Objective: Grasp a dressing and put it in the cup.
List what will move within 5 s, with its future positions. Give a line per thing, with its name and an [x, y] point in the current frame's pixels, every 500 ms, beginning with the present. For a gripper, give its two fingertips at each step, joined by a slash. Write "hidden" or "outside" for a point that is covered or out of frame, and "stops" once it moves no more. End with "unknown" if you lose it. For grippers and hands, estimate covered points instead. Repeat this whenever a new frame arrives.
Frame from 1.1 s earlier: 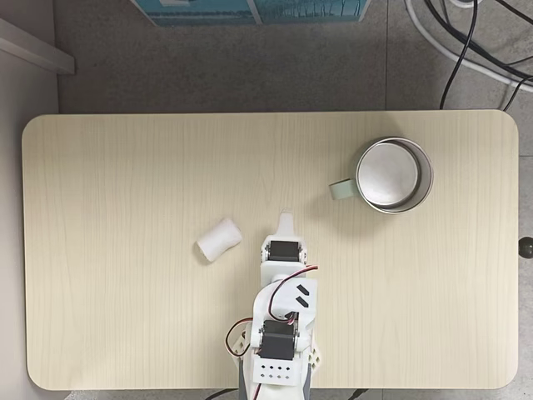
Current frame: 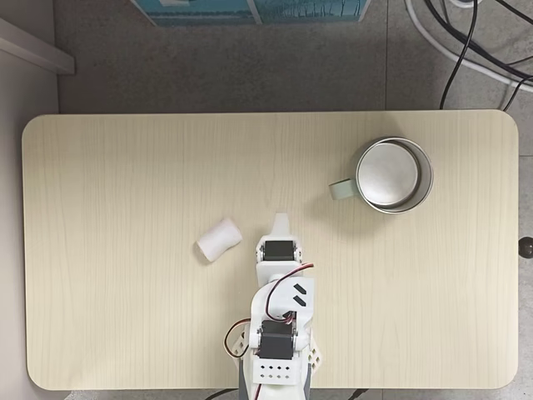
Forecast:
white gauze dressing roll: [219, 239] [219, 239] hidden hidden hidden hidden hidden hidden hidden [404, 177] [400, 173]
white robot gripper: [281, 213]/[282, 212] [251, 221]/[252, 216] [220, 208]/[228, 227] [217, 217]/[228, 235] [215, 227]/[227, 243] [217, 232]/[230, 248] [227, 231]/[240, 246] [277, 214]/[289, 229] [354, 187]/[365, 203] [394, 167]/[408, 186] [380, 158]/[402, 186]

